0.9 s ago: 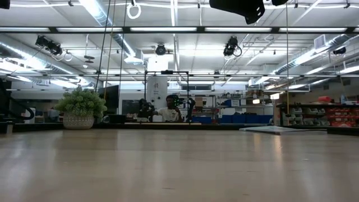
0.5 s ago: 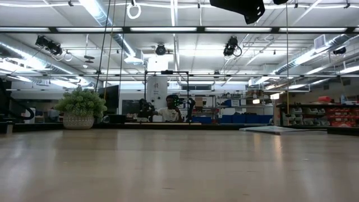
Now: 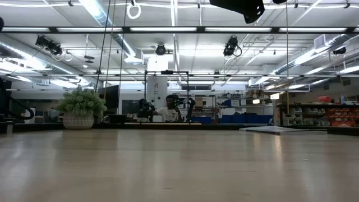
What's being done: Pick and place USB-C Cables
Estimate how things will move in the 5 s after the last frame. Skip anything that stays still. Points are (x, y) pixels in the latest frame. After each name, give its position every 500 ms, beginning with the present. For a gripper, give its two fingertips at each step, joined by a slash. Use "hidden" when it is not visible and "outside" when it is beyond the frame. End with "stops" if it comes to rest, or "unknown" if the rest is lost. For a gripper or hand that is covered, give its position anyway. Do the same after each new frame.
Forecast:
robot's left gripper: outside outside outside outside outside outside outside outside outside (115, 38)/(115, 38) (105, 43)/(105, 43)
robot's right gripper: outside/(212, 1) outside/(212, 1) outside/(212, 0) outside/(213, 4) outside/(213, 3) outside/(221, 1) outside outside outside/(262, 11) (268, 29)/(265, 42) (270, 41)/(269, 48)

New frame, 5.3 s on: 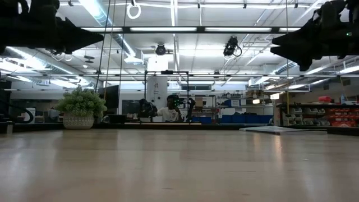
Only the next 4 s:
robot's left gripper: (103, 39)/(103, 39) (106, 34)/(106, 34) (96, 35)/(96, 35) (97, 38)/(96, 37) stops

